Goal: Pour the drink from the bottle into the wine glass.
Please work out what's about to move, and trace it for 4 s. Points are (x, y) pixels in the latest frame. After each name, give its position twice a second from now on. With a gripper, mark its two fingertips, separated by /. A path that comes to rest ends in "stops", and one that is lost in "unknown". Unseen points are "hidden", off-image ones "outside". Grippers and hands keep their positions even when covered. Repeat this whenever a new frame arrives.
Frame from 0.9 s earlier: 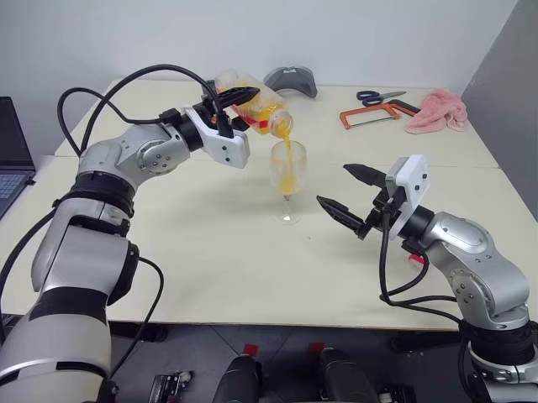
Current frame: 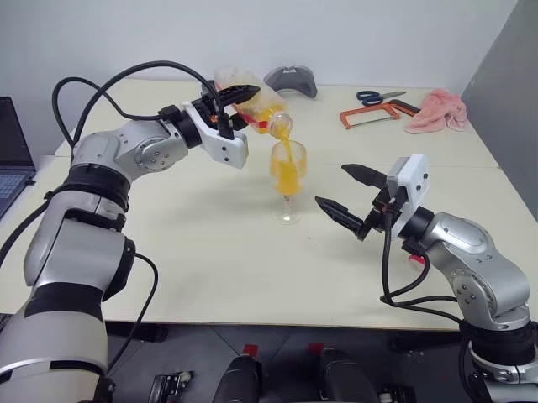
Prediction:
clear plastic bottle of orange drink: (250, 102) (249, 99) (248, 94) (241, 99) (210, 126) (181, 164) (179, 170) stops
left gripper: (260, 88)/(256, 115) (257, 86)/(254, 112) (256, 82)/(253, 109) (247, 88)/(247, 112) (203, 121)/(220, 132) (163, 160)/(192, 161) (161, 167)/(191, 167) (157, 172)/(207, 176) (150, 199)/(188, 205)
right gripper: (341, 166)/(314, 197) (338, 165)/(312, 197) (337, 166)/(311, 198) (335, 170)/(310, 201) (318, 174)/(294, 208) (295, 177)/(271, 214) (268, 182)/(249, 222) (271, 189)/(252, 228) (305, 217)/(282, 248)

